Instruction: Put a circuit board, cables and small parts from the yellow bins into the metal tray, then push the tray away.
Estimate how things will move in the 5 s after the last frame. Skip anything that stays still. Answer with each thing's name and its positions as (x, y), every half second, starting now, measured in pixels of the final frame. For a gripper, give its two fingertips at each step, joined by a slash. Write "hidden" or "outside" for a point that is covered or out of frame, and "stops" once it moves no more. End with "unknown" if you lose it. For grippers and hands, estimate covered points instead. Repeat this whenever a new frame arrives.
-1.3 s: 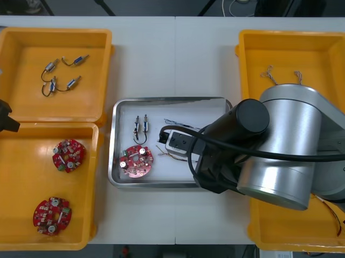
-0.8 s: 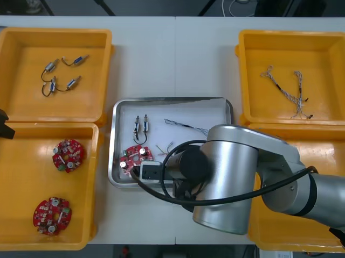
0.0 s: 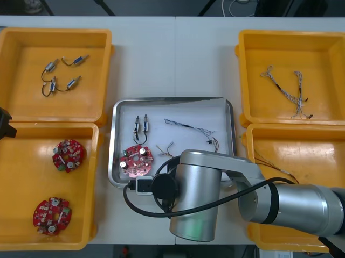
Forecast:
metal tray: (172, 142) (172, 140) (172, 131) (173, 117) (175, 101) (177, 85) (178, 71) (177, 59) stops
round red circuit board: (136, 161) (136, 159) (136, 150) (137, 136) (139, 121) (142, 104) (144, 90) (144, 77) stops
small wired cylindrical parts: (141, 128) (140, 126) (141, 119) (140, 106) (142, 92) (145, 77) (147, 64) (147, 53) stops
grey cable bundle: (189, 127) (189, 125) (189, 118) (188, 104) (189, 90) (191, 75) (192, 62) (191, 51) stops
multicoloured cable: (189, 153) (189, 151) (189, 142) (188, 128) (189, 112) (191, 96) (192, 82) (191, 70) stops
right gripper: (175, 190)/(175, 180) (173, 186)/(173, 181) (172, 175)/(172, 171) (173, 159)/(173, 155) (175, 142)/(175, 137) (176, 123)/(176, 119) (177, 107)/(177, 103) (176, 94)/(176, 90) (175, 97)/(176, 89) (175, 106)/(178, 93) (183, 117)/(187, 104)

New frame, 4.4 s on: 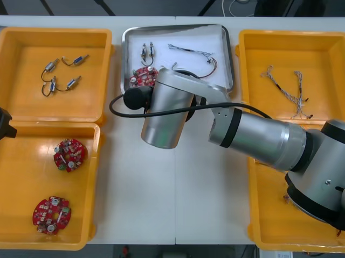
right gripper: (174, 104)/(176, 90) (182, 115)/(185, 101) (190, 126)/(195, 113) (204, 134)/(209, 119) (254, 135)/(256, 122) (292, 147)/(293, 138) (305, 159)/(305, 151) (312, 162)/(312, 154) (320, 165)/(319, 158) (326, 168)/(325, 160) (326, 168)/(325, 160)

